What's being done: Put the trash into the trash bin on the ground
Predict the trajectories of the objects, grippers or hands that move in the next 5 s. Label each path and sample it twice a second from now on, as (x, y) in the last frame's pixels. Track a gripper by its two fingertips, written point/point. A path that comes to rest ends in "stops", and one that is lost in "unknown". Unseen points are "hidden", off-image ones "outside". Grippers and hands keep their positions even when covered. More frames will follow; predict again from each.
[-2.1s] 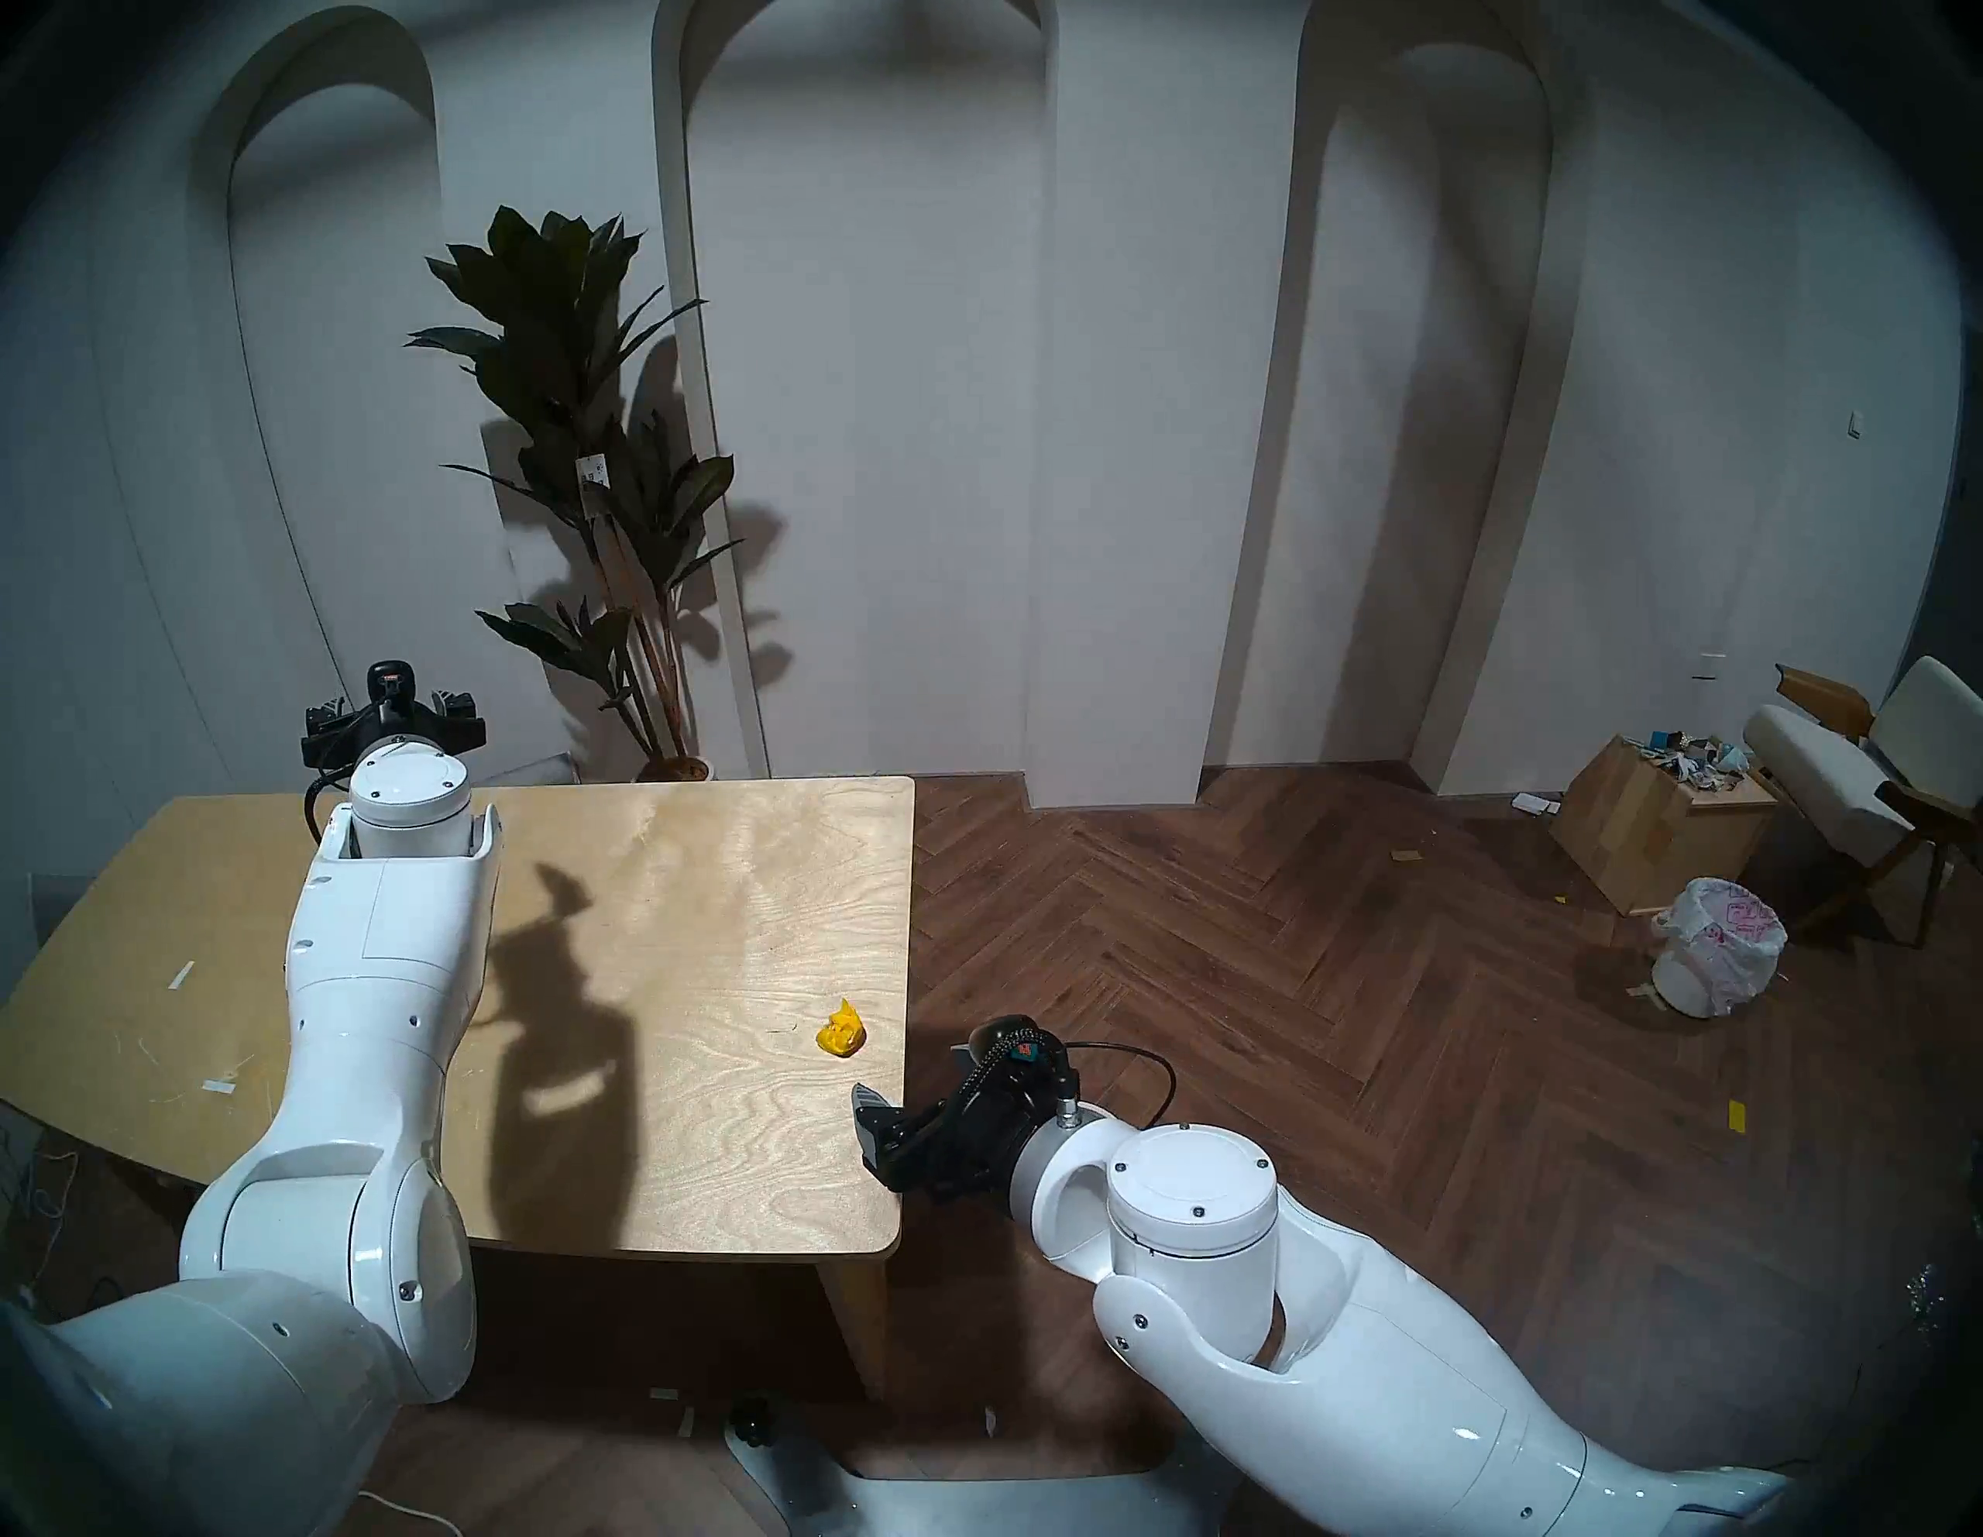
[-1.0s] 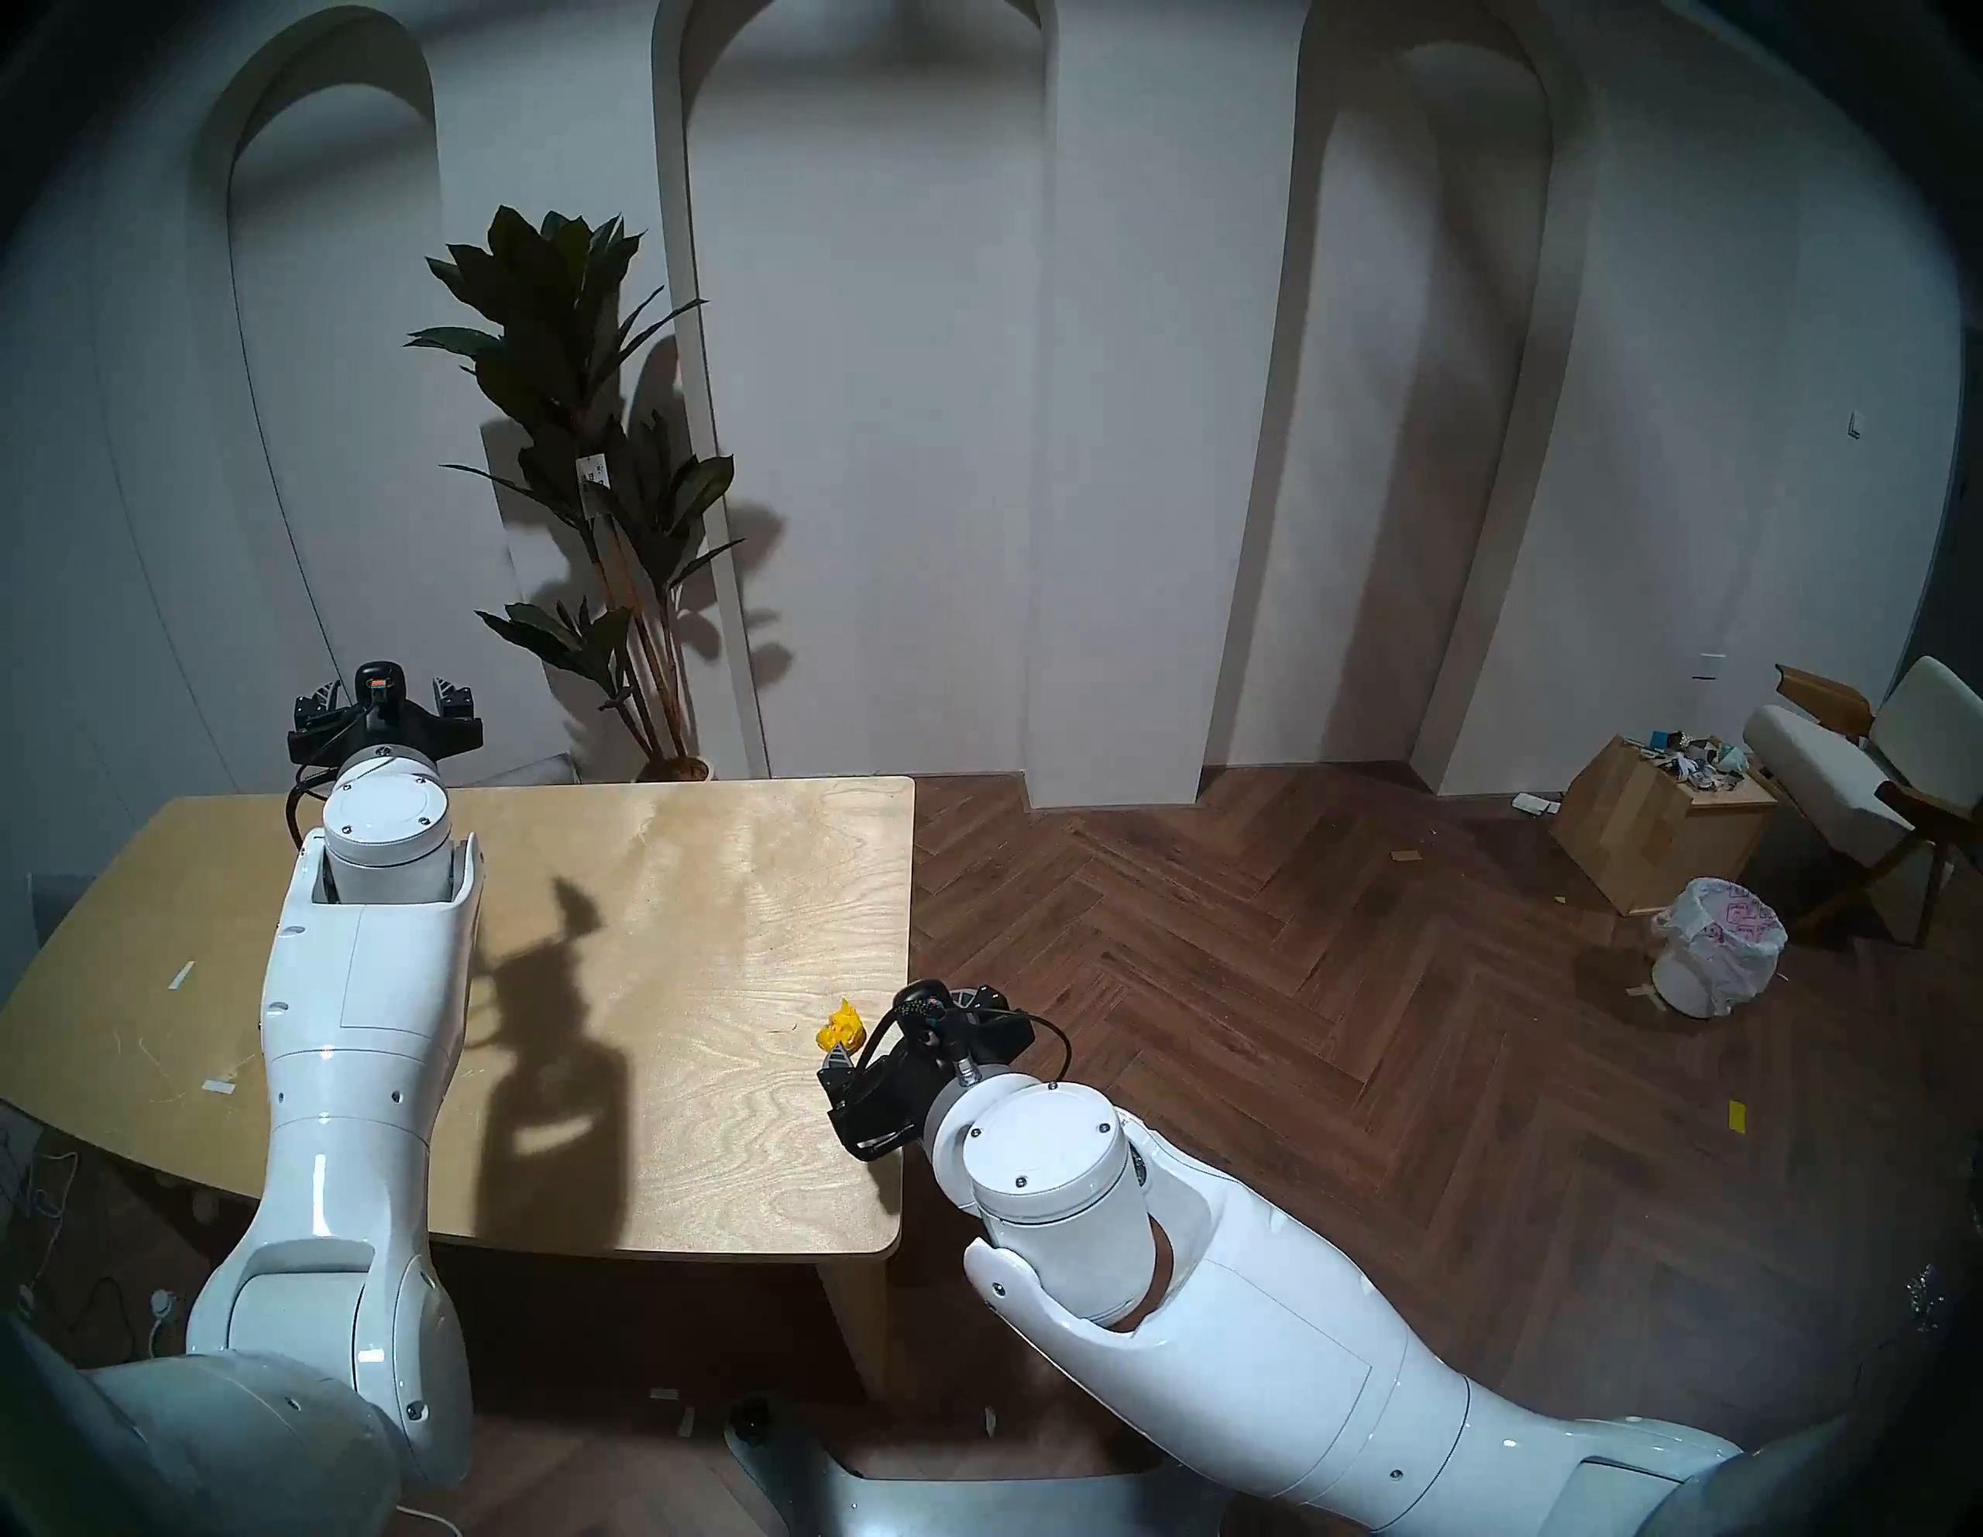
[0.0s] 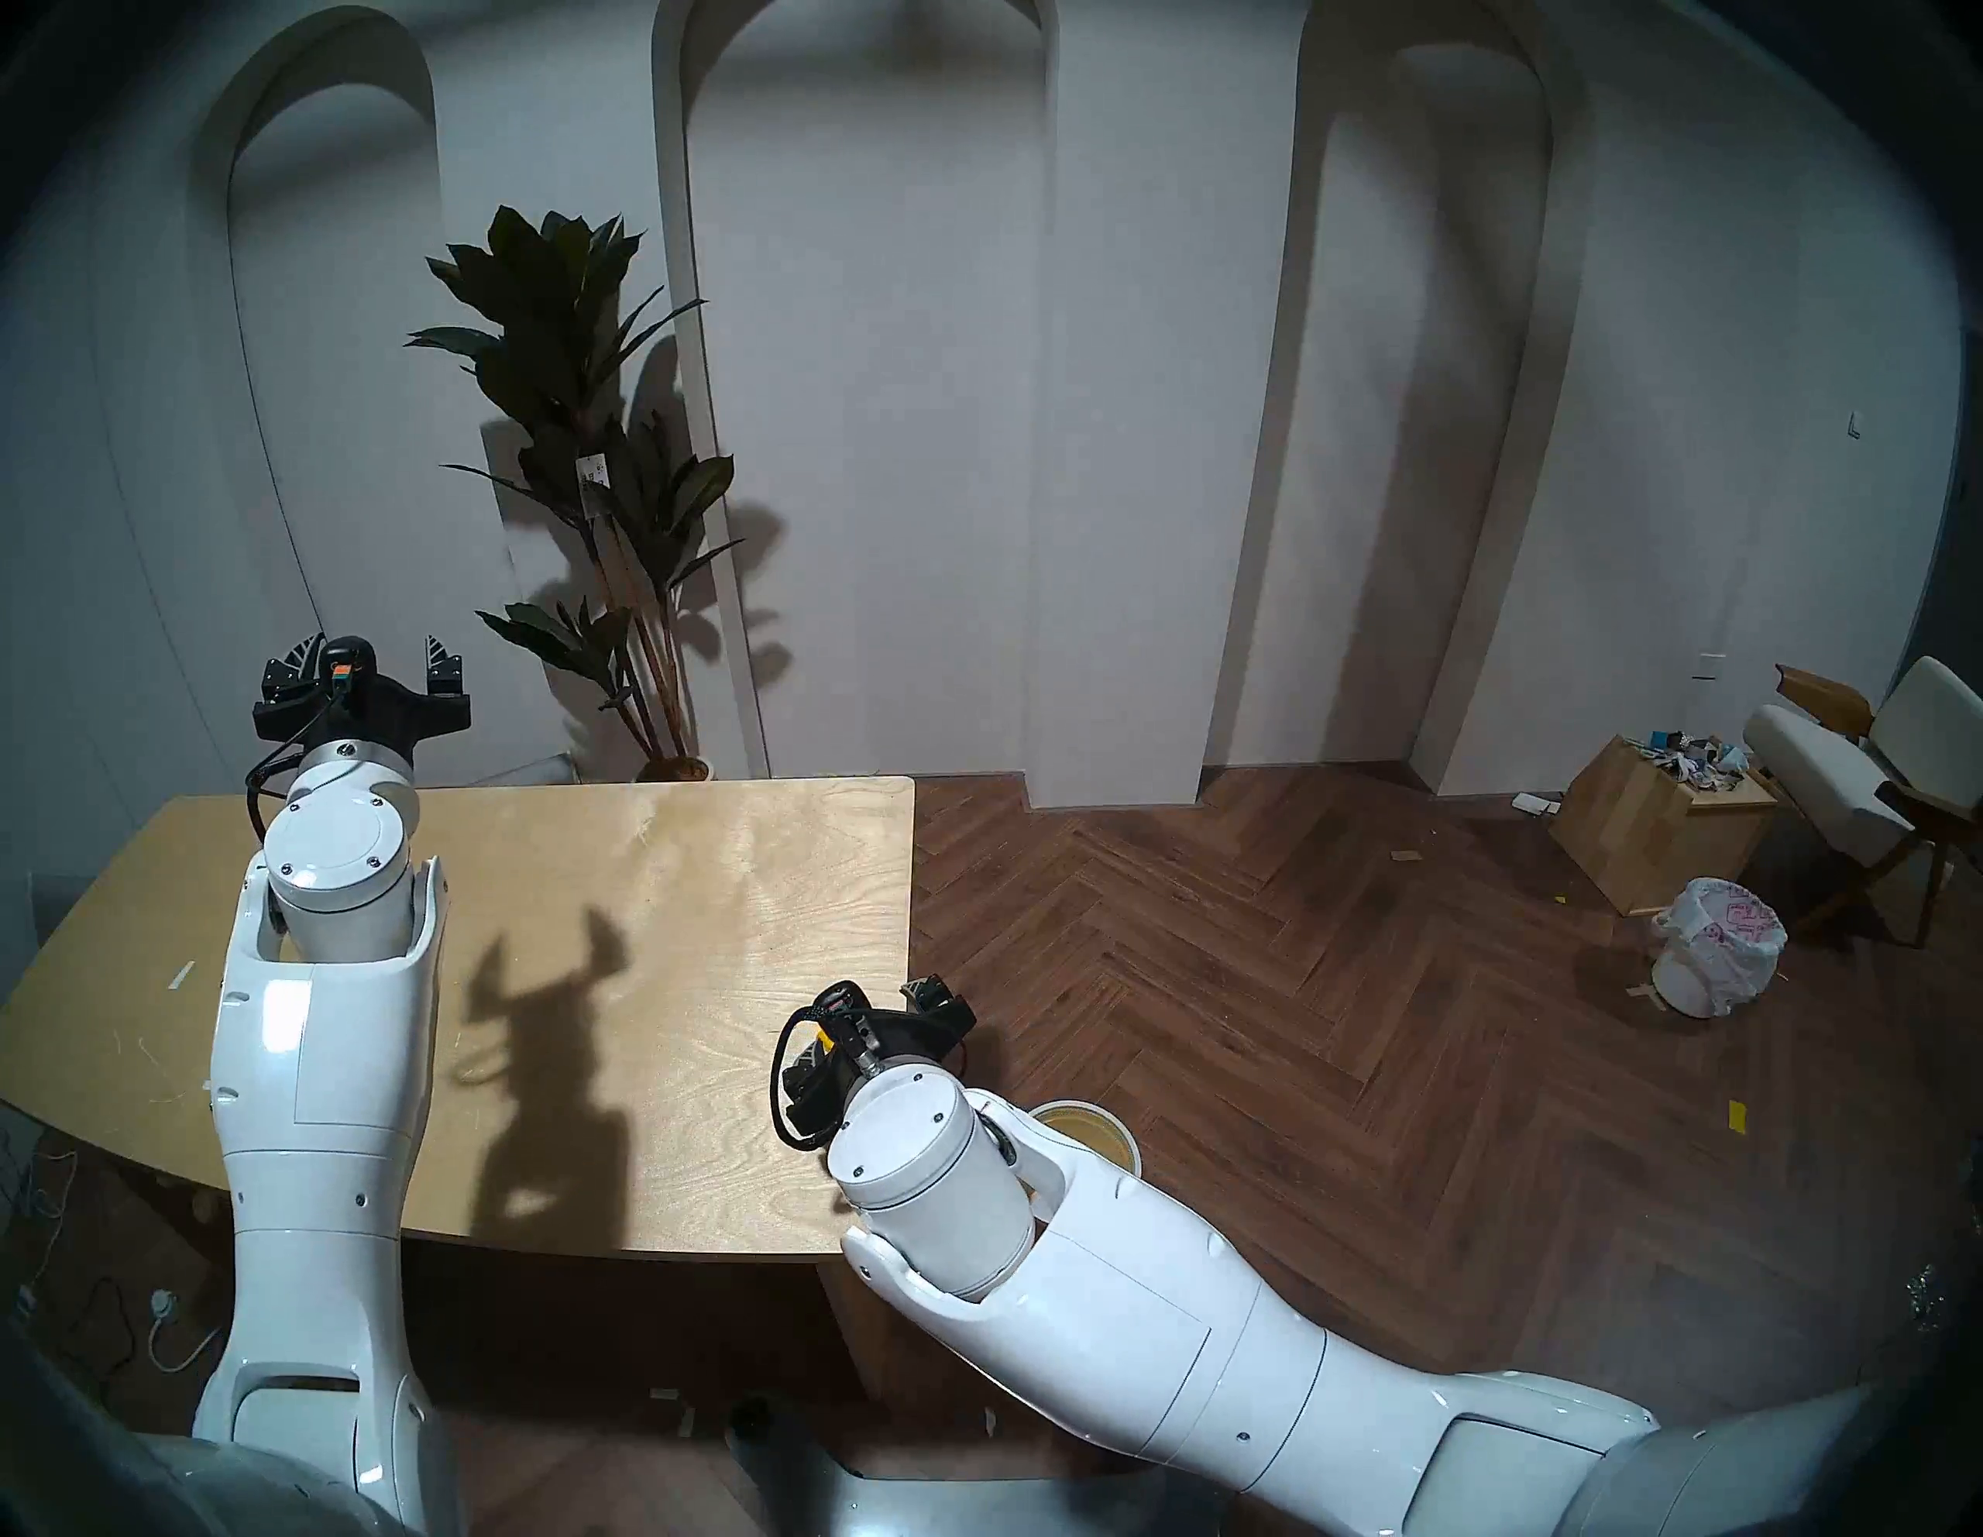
crumpled yellow paper: (840, 1029) (840, 1029) (840, 1018) (841, 985) (858, 886) (931, 792) (1027, 793) (1092, 837) (1105, 868) (1112, 900) (1117, 929)
robot's left gripper: (298, 640)/(404, 639) (292, 642)/(403, 643) (284, 663)/(401, 664) (272, 698)/(394, 701) (238, 755)/(359, 757) (204, 823)/(306, 816) (276, 777)/(376, 776) (343, 723)/(441, 727) (356, 695)/(455, 700) (381, 701)/(480, 704) (399, 701)/(498, 706)
robot's right gripper: (891, 997)/(811, 1049) (899, 1001)/(822, 1045) (870, 996)/(793, 1038) (815, 1008)/(807, 1011) (832, 887)/(824, 889) (908, 778)/(900, 778) (1027, 807)/(1019, 807) (1079, 849)/(1075, 848) (1091, 880)/(1088, 880) (1100, 900)/(1097, 901) (1105, 944)/(1101, 945)

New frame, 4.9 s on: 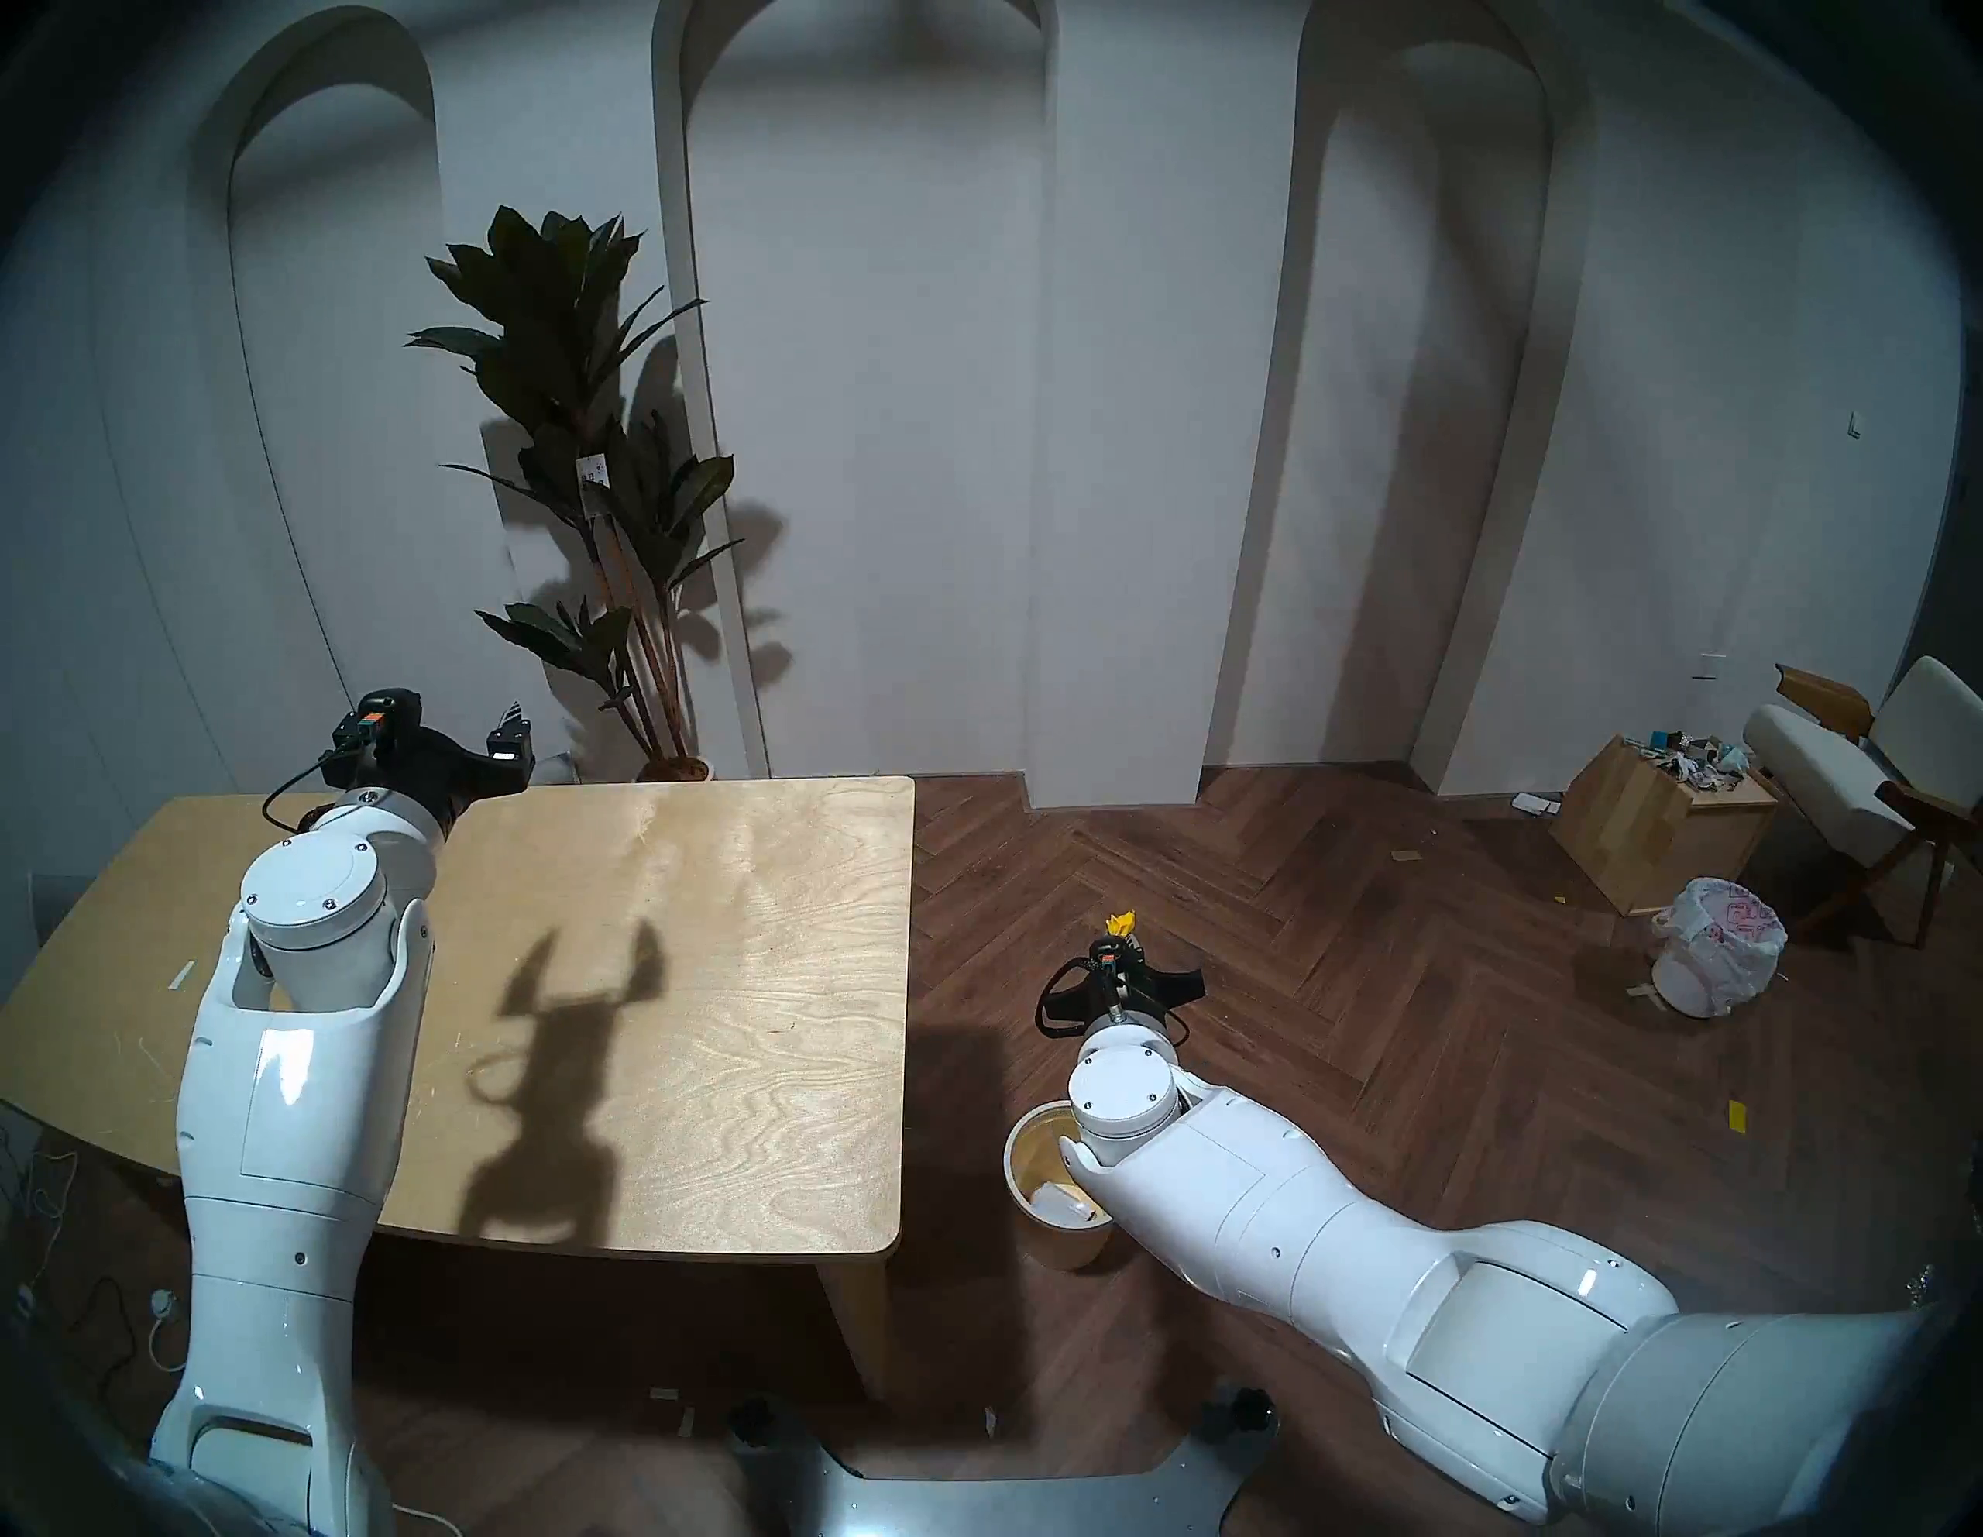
robot's left gripper: (399, 702)/(498, 707) (390, 718)/(490, 720) (378, 751)/(479, 749) (391, 735)/(493, 737) (424, 734)/(524, 738) (422, 733)/(521, 736) (419, 733)/(519, 735) (416, 733)/(516, 735) (410, 736)/(510, 737) stops

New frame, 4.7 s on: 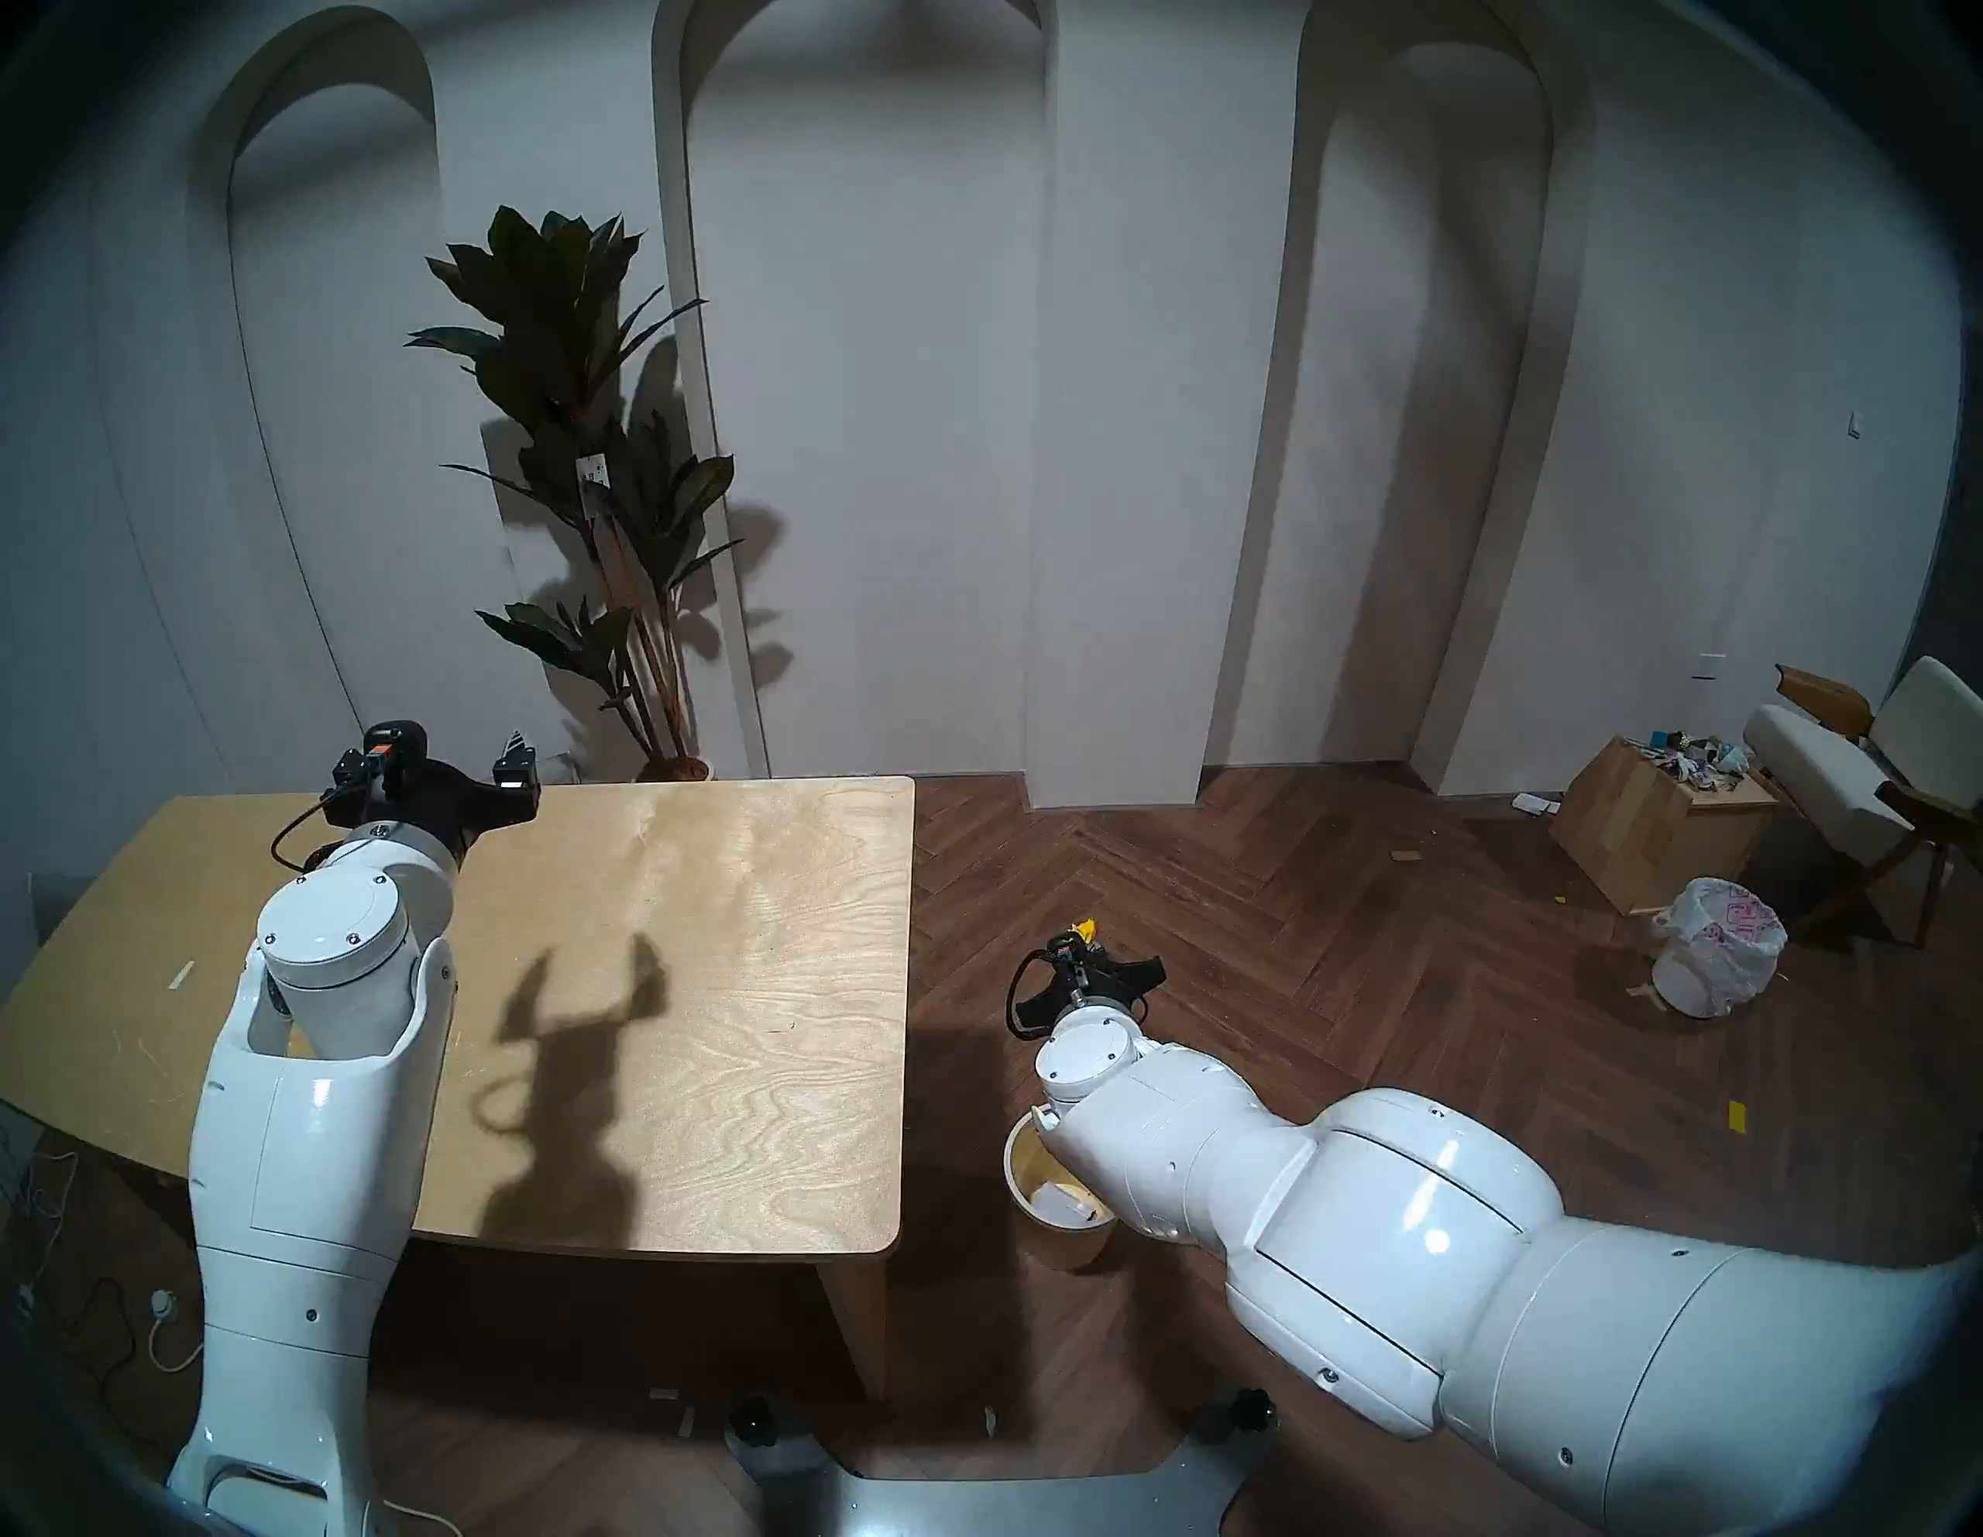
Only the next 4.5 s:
robot's left gripper: (397, 738)/(498, 737) (402, 740)/(503, 740) (409, 743)/(510, 743) (406, 746)/(508, 745) (423, 736)/(525, 737) (537, 729)/(637, 733) (592, 745)/(688, 750) (557, 746)/(652, 750) (537, 743)/(631, 746) (531, 731)/(625, 734)
robot's right gripper: (1072, 947)/(1070, 948) (1098, 948)/(1078, 954) (1141, 946)/(1072, 962) (1172, 941)/(1101, 950) (1178, 913)/(1107, 924) (1152, 849)/(1078, 862) (1125, 801)/(1047, 813) (1144, 777)/(1065, 788) (1178, 753)/(1098, 766) (1189, 739)/(1108, 752)

